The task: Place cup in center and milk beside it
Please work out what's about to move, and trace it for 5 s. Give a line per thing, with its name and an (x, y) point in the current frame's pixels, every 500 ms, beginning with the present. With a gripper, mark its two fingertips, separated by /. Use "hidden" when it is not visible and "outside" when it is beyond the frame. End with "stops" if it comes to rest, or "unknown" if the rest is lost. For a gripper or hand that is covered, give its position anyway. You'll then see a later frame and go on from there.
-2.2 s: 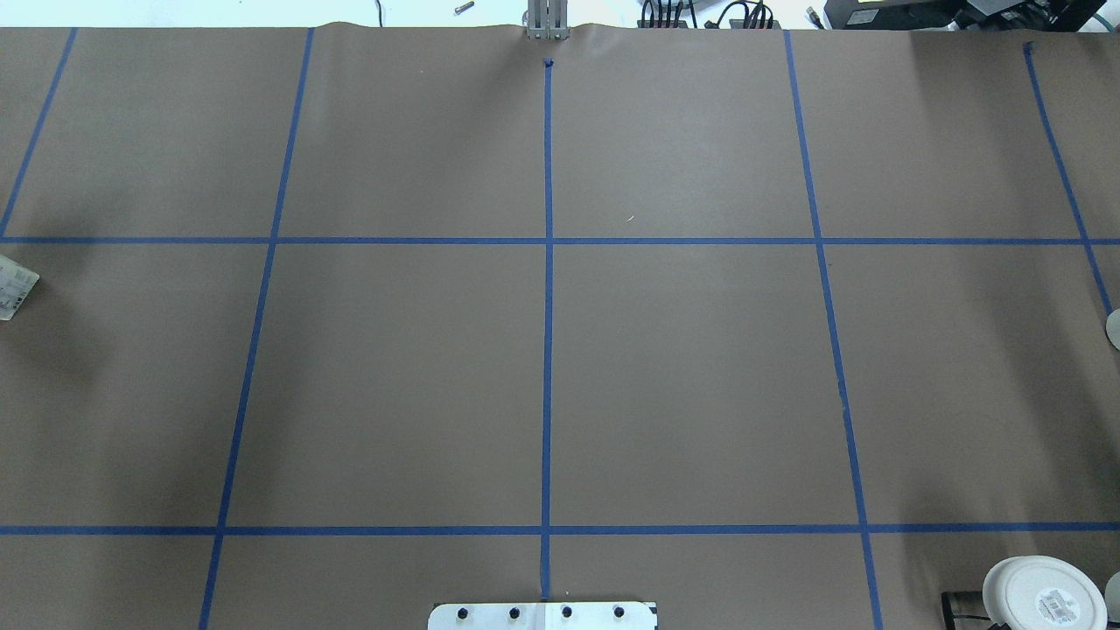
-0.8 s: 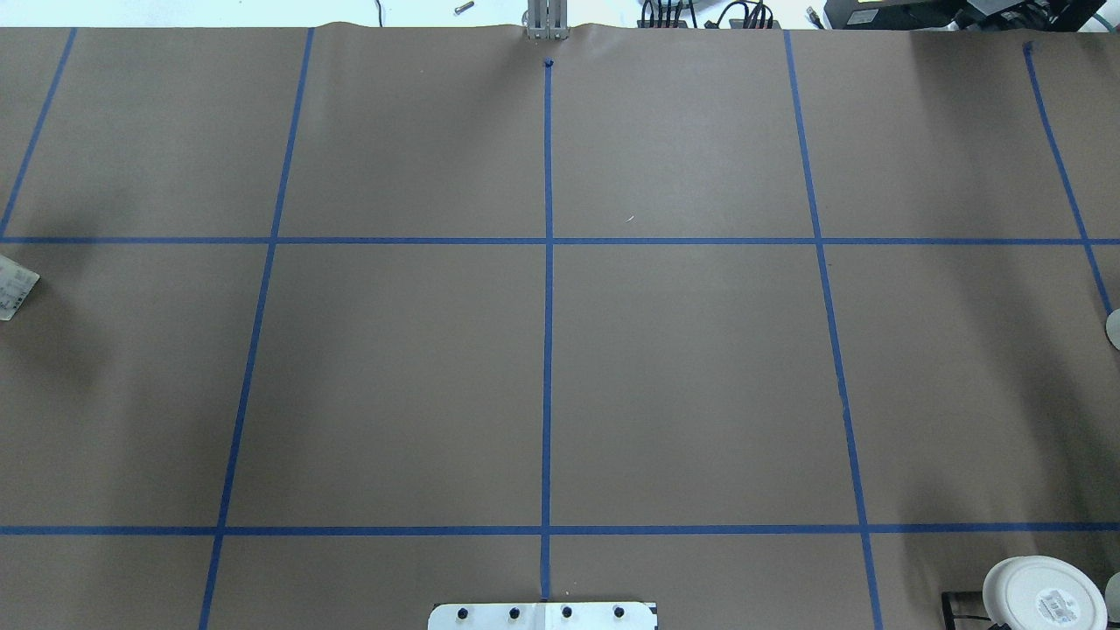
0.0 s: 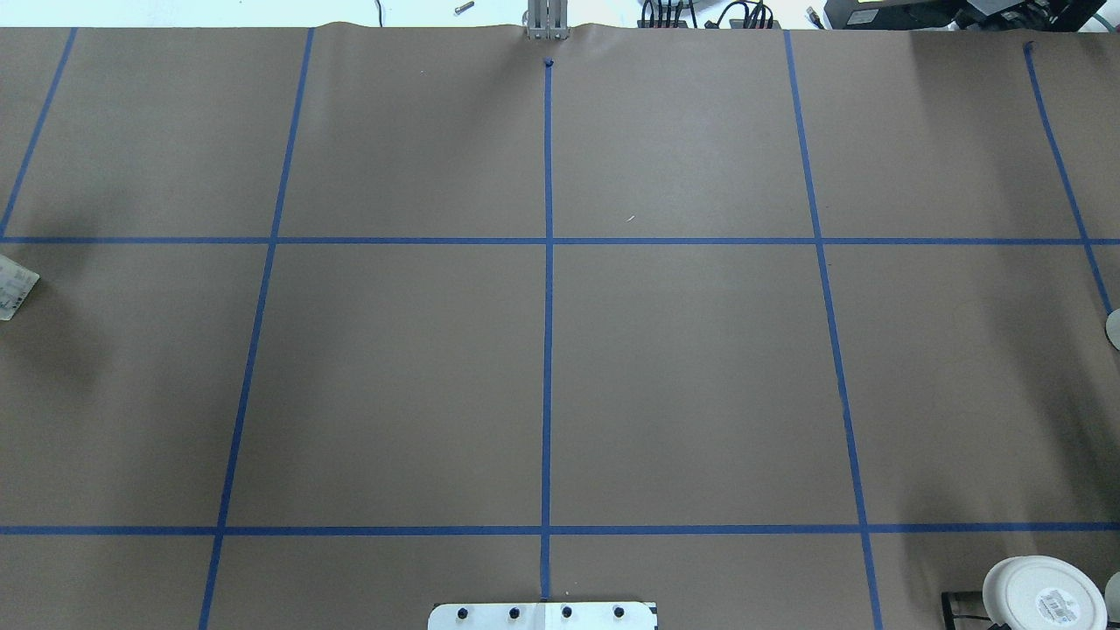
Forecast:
white mug: (1115, 329) (1115, 329) (1115, 324) (1104, 285) (1033, 187) (835, 180) (668, 253) (585, 328) (555, 341) stops
right gripper: outside outside outside outside (1030, 187)/(1047, 182) (830, 171)/(845, 166) (649, 240)/(664, 235) (561, 327)/(575, 321) (528, 349)/(542, 342) (521, 348)/(543, 336) (597, 290)/(621, 274)

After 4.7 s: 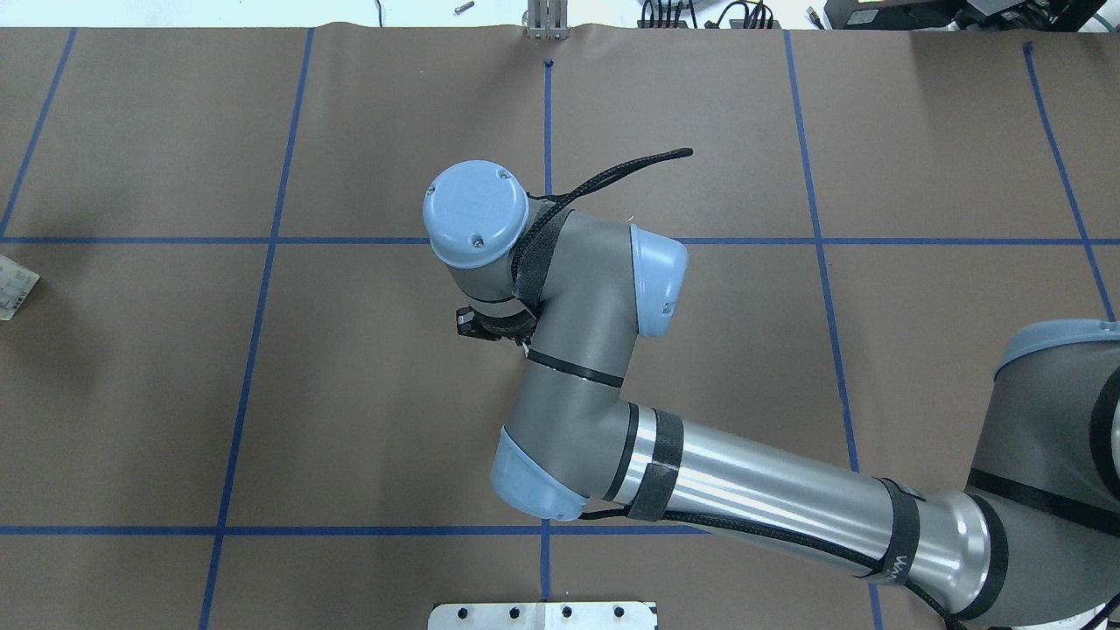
right gripper: (520, 347)/(544, 333) (633, 263)/(656, 247) (746, 180)/(768, 162) (859, 97)/(880, 76) outside outside outside outside outside outside outside

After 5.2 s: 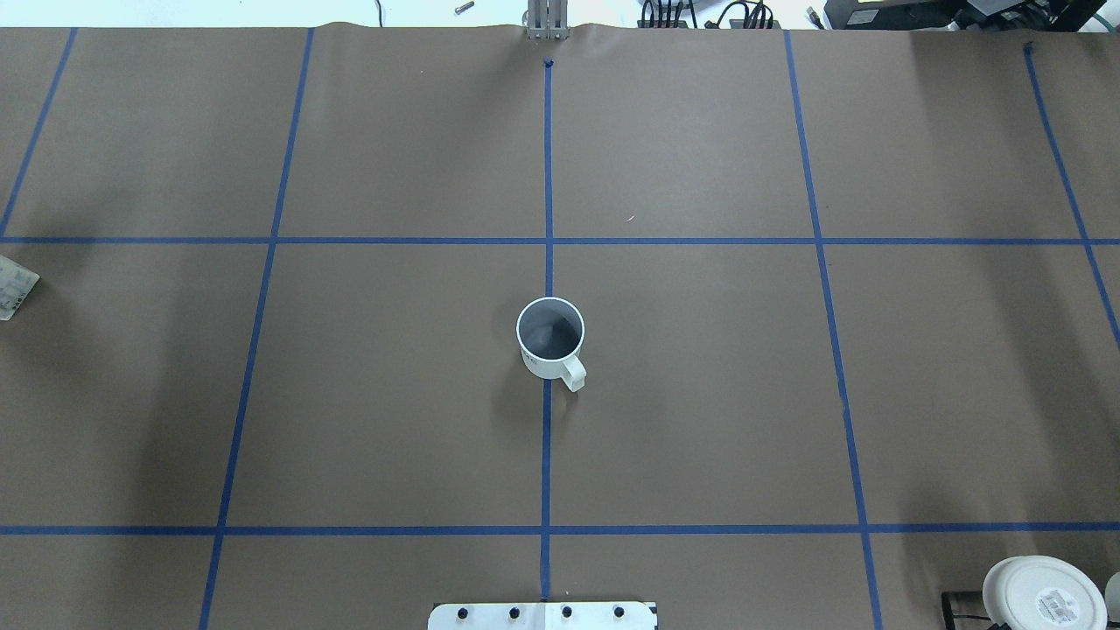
blue and white milk carton: (11, 285) (11, 285) (11, 283) (16, 259) (128, 267) (242, 274) (353, 289) (460, 326) (478, 338) stops
left gripper: outside outside outside outside outside outside (301, 254)/(357, 248) (419, 297)/(477, 291) (440, 306)/(500, 299) (376, 270)/(466, 268) (207, 161)/(292, 185)

